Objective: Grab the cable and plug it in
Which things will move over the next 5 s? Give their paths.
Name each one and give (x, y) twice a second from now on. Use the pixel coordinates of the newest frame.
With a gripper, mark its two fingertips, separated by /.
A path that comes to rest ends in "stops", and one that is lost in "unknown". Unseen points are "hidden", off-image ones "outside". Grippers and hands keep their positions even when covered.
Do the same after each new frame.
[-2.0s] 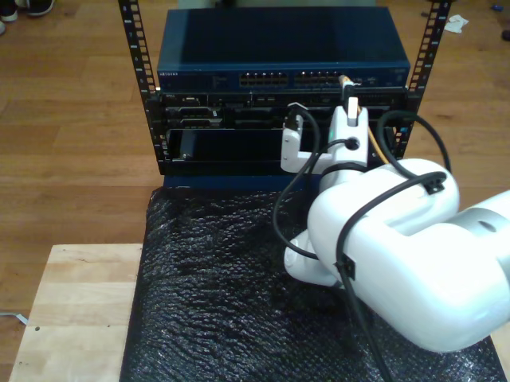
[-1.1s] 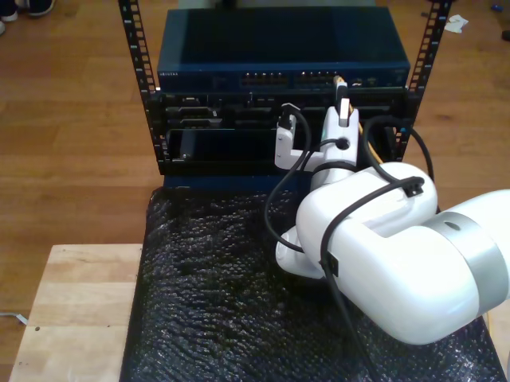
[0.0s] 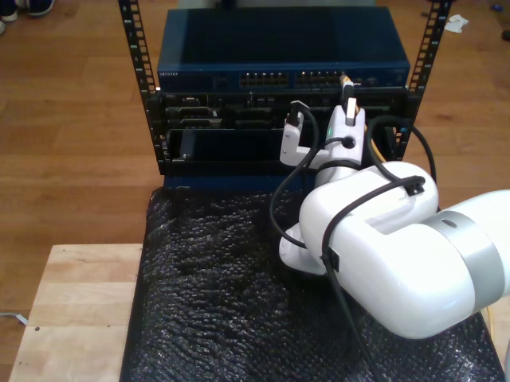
robot's right gripper: (350, 94)/(351, 90) (349, 95)/(350, 91) (349, 94)/(350, 91) (347, 94)/(348, 90) (346, 92)/(347, 88) (345, 90)/(346, 86) (346, 95)/(347, 91) (345, 94)/(346, 90) (343, 89)/(344, 85) (338, 89)/(339, 85) (325, 94)/(328, 82)

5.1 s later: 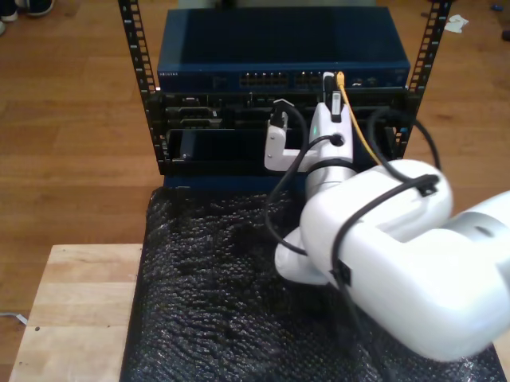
robot's right gripper: (327, 97)/(330, 83) (352, 101)/(358, 74) (435, 127)/(438, 90) outside outside outside outside outside outside outside outside

